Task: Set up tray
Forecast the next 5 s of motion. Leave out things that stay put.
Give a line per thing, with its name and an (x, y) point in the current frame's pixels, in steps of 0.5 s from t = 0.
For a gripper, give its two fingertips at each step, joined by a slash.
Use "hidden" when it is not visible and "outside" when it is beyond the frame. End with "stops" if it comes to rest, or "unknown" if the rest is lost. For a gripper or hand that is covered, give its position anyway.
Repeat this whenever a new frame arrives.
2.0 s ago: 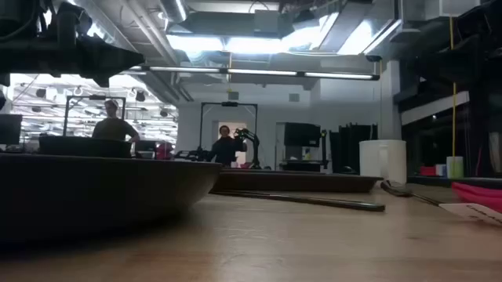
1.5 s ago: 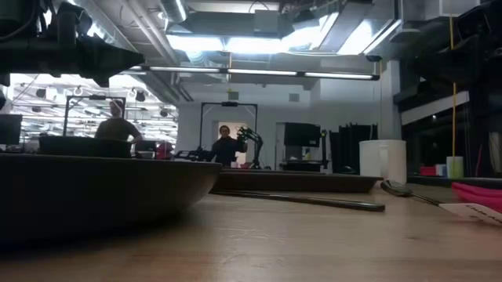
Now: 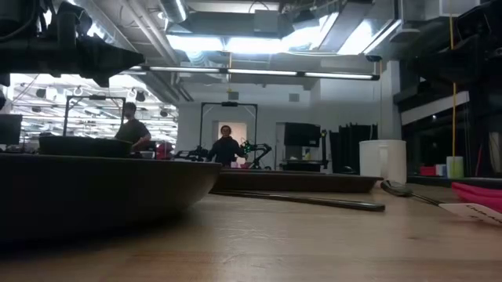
robot's left gripper: (143, 60)/(143, 60) (143, 60)/(143, 60) (143, 60)/(143, 60) (143, 60)/(143, 60) (143, 60)/(143, 60) (143, 60)/(143, 60) (143, 60)/(143, 60) (140, 54)/(140, 54) (151, 62)/(151, 62) (155, 59)/(155, 59) (147, 77)/(147, 77)
robot's right gripper: (410, 64)/(409, 64) (410, 64)/(409, 64) (410, 64)/(409, 64) (410, 64)/(409, 64) (410, 64)/(409, 64) (410, 64)/(409, 64) (410, 63)/(409, 64) (399, 72)/(399, 72) (384, 72)/(384, 72) (375, 70)/(375, 70) (379, 68)/(379, 69)

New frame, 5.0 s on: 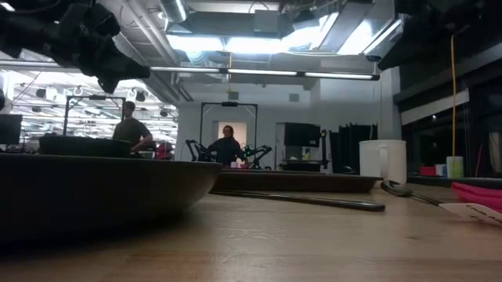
white mug: (383, 162) (383, 162) (383, 162) (383, 162) (383, 162) (383, 162) (383, 162) (383, 162) (383, 162) (380, 158) (380, 137)
robot's left gripper: (147, 77)/(147, 77) (155, 84)/(155, 84) (164, 88)/(164, 87) (172, 68)/(172, 68) stops
robot's right gripper: (379, 68)/(379, 69) (393, 75)/(394, 75) (390, 89)/(391, 90) (391, 102)/(393, 102) (387, 119)/(395, 122) (387, 136)/(395, 138) (386, 146)/(393, 147) (381, 154)/(388, 154) (385, 154)/(387, 154) (391, 152)/(391, 152) (386, 120)/(387, 120)

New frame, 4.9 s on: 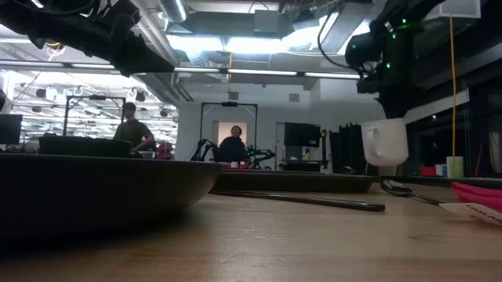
white mug: (385, 142) (357, 116) (332, 100) (311, 100) (290, 100) (275, 98) (272, 93) (270, 91) (270, 91) (259, 83) (245, 74)
robot's left gripper: (172, 69)/(172, 69) (172, 68)/(172, 68) (179, 69)/(179, 69) (205, 67)/(208, 65) (242, 75)/(248, 77) (252, 80)/(259, 83) (250, 79)/(257, 83) (252, 78)/(258, 80) (253, 80)/(255, 81) (251, 83)/(252, 85) (254, 81)/(255, 81)
robot's right gripper: (392, 128)/(392, 128) (363, 96)/(363, 96) (337, 87)/(338, 87) (317, 89)/(318, 90) (297, 99)/(298, 99) (291, 94)/(291, 94) (286, 91)/(287, 91) (285, 89)/(285, 90) (284, 89)/(285, 89) (282, 87)/(286, 90) (279, 76)/(282, 79)

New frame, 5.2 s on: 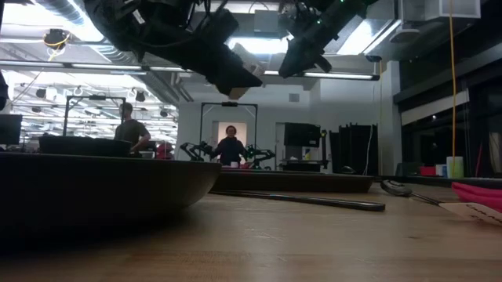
white mug: (239, 70) (238, 53) (227, 44) (204, 67) (209, 84) (221, 99) (229, 112) (221, 113) (213, 115) (212, 120) (221, 130)
robot's left gripper: (258, 81)/(259, 82) (243, 47)/(243, 47) (219, 28)/(219, 28) (195, 54)/(195, 54) (189, 73)/(189, 72) (206, 95)/(205, 95) (218, 96)/(217, 96) (208, 96)/(208, 95) (195, 100)/(195, 100) (196, 101)/(196, 101) (212, 120)/(212, 120)
robot's right gripper: (280, 74)/(283, 77) (289, 86)/(292, 87) (302, 97)/(302, 97) (315, 129)/(315, 129) (309, 119)/(310, 119) (309, 119)/(310, 119) (303, 109)/(304, 110) (301, 105)/(301, 105) stops

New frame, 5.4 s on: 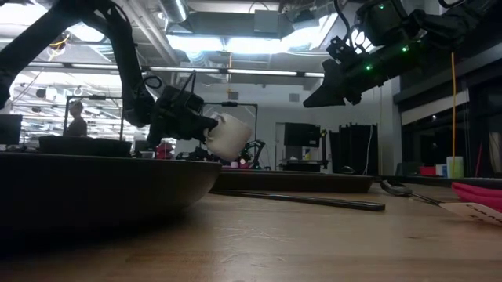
white mug: (228, 138) (230, 143) (231, 148) (232, 151) (232, 152) (232, 154) (234, 155) stops
robot's left gripper: (215, 121)/(215, 121) (223, 129)/(223, 129) (224, 135)/(223, 135) (228, 139)/(227, 139) (230, 141)/(229, 139) (233, 145)/(229, 139) (232, 156)/(229, 148) (232, 157)/(229, 149) (233, 150)/(230, 142) (222, 146)/(221, 139) (215, 137)/(216, 133)
robot's right gripper: (303, 105)/(304, 105) (299, 92)/(299, 93) (297, 85)/(298, 85) stops

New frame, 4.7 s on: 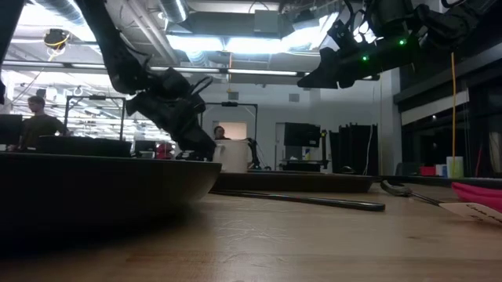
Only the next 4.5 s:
white mug: (231, 157) (231, 157) (231, 157) (231, 157) (231, 157) (229, 157) (227, 157) (230, 157) (225, 153) (214, 155)
robot's left gripper: (214, 151)/(214, 146) (212, 131)/(215, 130) (210, 129)/(218, 128) (212, 142)/(221, 142) (212, 145)/(222, 145) (212, 153)/(220, 155) (209, 149)/(216, 152) (208, 153)/(209, 154) (205, 150)/(207, 151) (188, 151)/(190, 152)

